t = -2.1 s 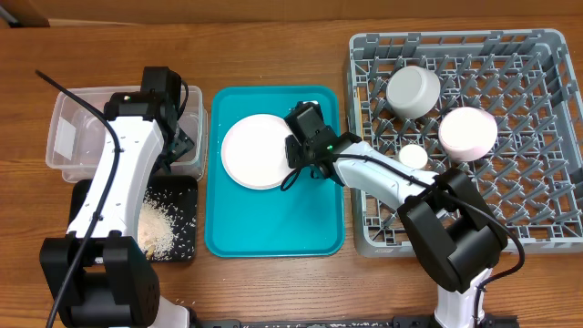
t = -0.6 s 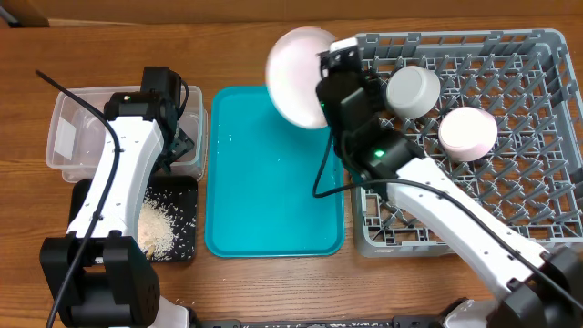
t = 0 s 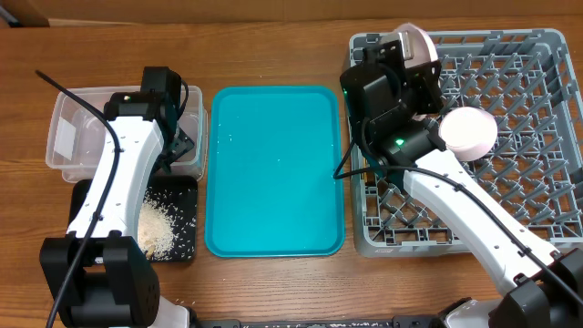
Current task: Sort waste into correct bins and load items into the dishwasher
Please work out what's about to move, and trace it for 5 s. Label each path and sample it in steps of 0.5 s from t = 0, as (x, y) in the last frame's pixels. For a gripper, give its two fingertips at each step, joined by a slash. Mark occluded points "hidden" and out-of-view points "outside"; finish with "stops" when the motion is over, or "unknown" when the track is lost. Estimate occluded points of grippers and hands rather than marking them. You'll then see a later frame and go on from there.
pale pink plate: (413, 72) (394, 102) (389, 108) (383, 115) stops
robot's right gripper: (436, 71)/(436, 71) (419, 89)/(420, 89) (404, 95)/(414, 91) (359, 98)/(406, 82) (314, 115)/(356, 93) (311, 116)/(353, 94) (317, 112)/(360, 90) (382, 110)/(446, 86) (494, 237)/(575, 212) (451, 194)/(509, 184) (424, 179)/(472, 170)

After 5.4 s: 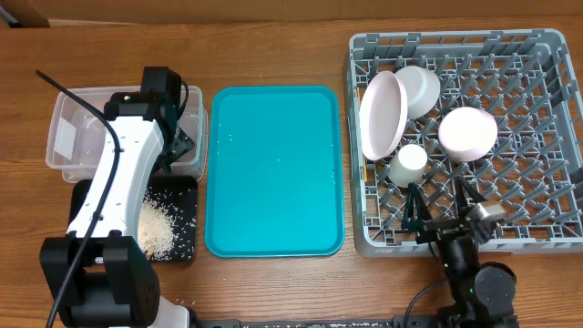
robot's left gripper: (131, 180)/(169, 153) (131, 180)/(169, 153) (131, 180)/(169, 153) (131, 180)/(169, 153) (127, 178)/(165, 148) (98, 192)/(139, 150) (111, 236)/(148, 194) (132, 206)/(159, 175) (141, 205)/(166, 180) (146, 210)/(172, 186) (147, 202)/(192, 191)

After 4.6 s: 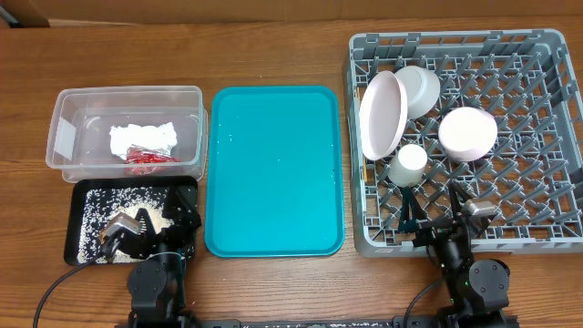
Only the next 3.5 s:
robot's left gripper: (144, 209)/(174, 187) (148, 200)/(195, 192) (156, 197)/(205, 194) stops

